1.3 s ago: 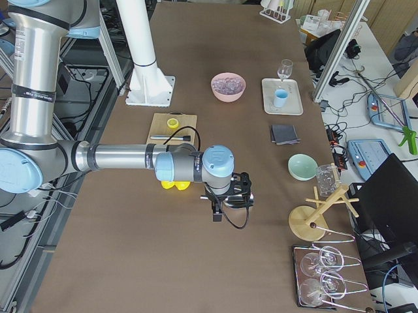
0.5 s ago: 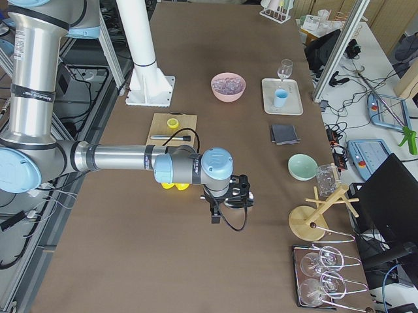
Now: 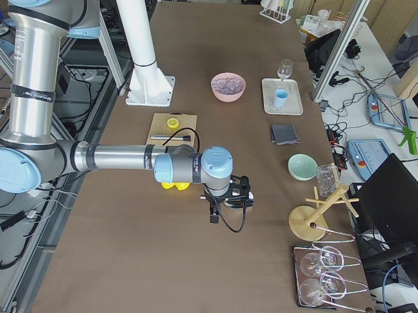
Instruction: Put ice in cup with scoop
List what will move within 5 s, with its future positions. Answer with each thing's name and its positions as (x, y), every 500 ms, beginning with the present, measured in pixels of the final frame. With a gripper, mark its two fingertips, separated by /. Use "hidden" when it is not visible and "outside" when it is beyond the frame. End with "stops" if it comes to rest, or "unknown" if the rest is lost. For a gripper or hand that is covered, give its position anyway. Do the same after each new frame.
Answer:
metal scoop: (234, 198) (234, 198) (234, 198) (234, 198) (234, 198) (234, 198) (233, 197) (233, 191) (232, 176) (233, 159) (234, 143)
robot's left gripper: outside/(243, 4) (247, 25)/(237, 28) (237, 51)/(224, 52) (236, 62)/(222, 62) (232, 69)/(218, 70) (229, 77)/(215, 77) (229, 80)/(215, 80) (230, 83)/(216, 83) (232, 82)/(218, 83) stops
robot's right gripper: (216, 195)/(214, 218) (215, 189)/(213, 210) (213, 181)/(211, 202) (207, 183)/(206, 202) (208, 189)/(207, 207) (209, 189)/(209, 205) (207, 196)/(207, 202) (207, 193)/(207, 197) (205, 178)/(206, 182) (207, 170)/(209, 174) (213, 152)/(216, 156)

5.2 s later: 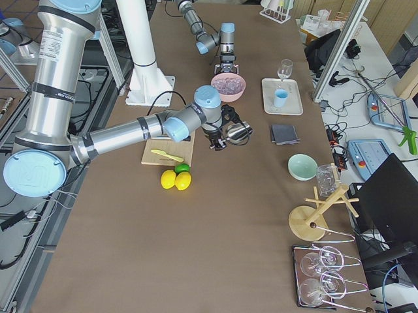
metal scoop: (234, 135) (234, 118) (234, 101) (230, 93) (225, 86) (226, 85) (227, 84) (226, 85) (224, 85) stops
robot's right gripper: (214, 147)/(217, 150) (222, 129)/(226, 132) (223, 111)/(226, 113) (219, 99)/(223, 100) (217, 95)/(221, 95) (219, 91)/(223, 92) (222, 88)/(226, 88) (222, 88)/(226, 88) (221, 88)/(225, 88) (222, 89)/(226, 89) (222, 95)/(225, 95)

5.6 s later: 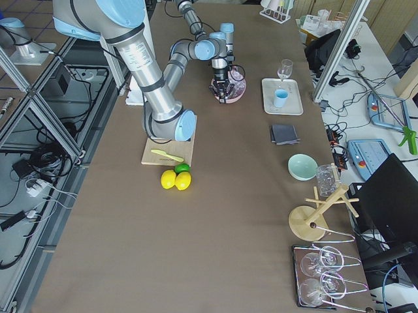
metal scoop: (227, 91) (228, 90) (229, 90) (230, 88) (230, 86) (232, 85) (234, 83) (239, 81) (252, 87) (265, 92) (274, 96)
robot's left gripper: (233, 83)/(219, 83) (233, 84)/(220, 84) (233, 84)/(220, 84) (233, 84)/(220, 84) (233, 84)/(220, 84) (233, 83)/(220, 83) (234, 82)/(220, 82) (234, 81)/(220, 81) (234, 77)/(220, 77) (237, 68)/(224, 69) (242, 57)/(230, 59)
robot's right gripper: (221, 103)/(224, 103) (220, 104)/(224, 104) (220, 102)/(224, 102) (220, 101)/(224, 101) (221, 98)/(224, 99) (221, 97)/(225, 98) (223, 96)/(226, 97) (227, 95)/(230, 96) (239, 99)/(242, 100) (253, 103)/(256, 105) (257, 104)/(260, 106)

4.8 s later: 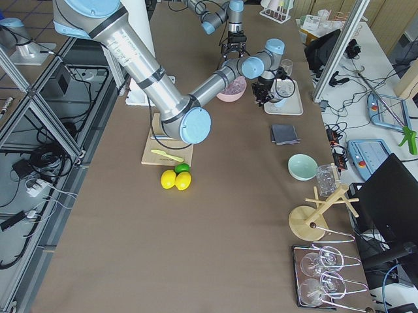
metal scoop: (274, 96) (274, 96) (274, 96) (274, 95) (274, 94) (275, 94) (276, 93) (274, 93) (272, 92) (262, 114) (253, 137)
robot's left gripper: (240, 61)/(227, 62) (248, 47)/(239, 50) (253, 33)/(246, 38) (254, 20)/(250, 26) (251, 5)/(250, 12) (246, 1)/(247, 8) outside/(245, 5) stops
robot's right gripper: (257, 104)/(260, 106) (257, 103)/(260, 105) (256, 102)/(259, 104) (255, 100)/(258, 102) (259, 99)/(262, 101) (261, 97)/(264, 100) (262, 96)/(265, 98) (262, 95)/(265, 97) (259, 95)/(262, 97) (248, 105)/(250, 108) (231, 132)/(232, 135)

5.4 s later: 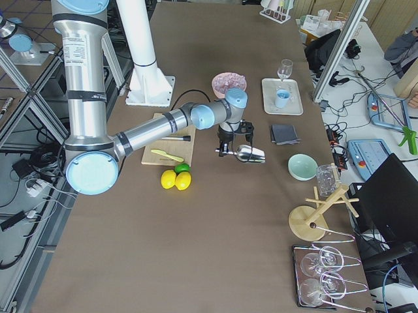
metal scoop: (246, 154) (243, 168) (241, 181) (239, 182) stops
robot's right gripper: (221, 152)/(221, 155) (218, 170)/(217, 174) (215, 176)/(214, 180) (212, 179)/(212, 182) (212, 175)/(211, 184) (213, 161)/(211, 178) (216, 159)/(215, 176) (218, 167)/(220, 186) (216, 175)/(217, 196) (212, 185)/(212, 207) (210, 190)/(209, 212)

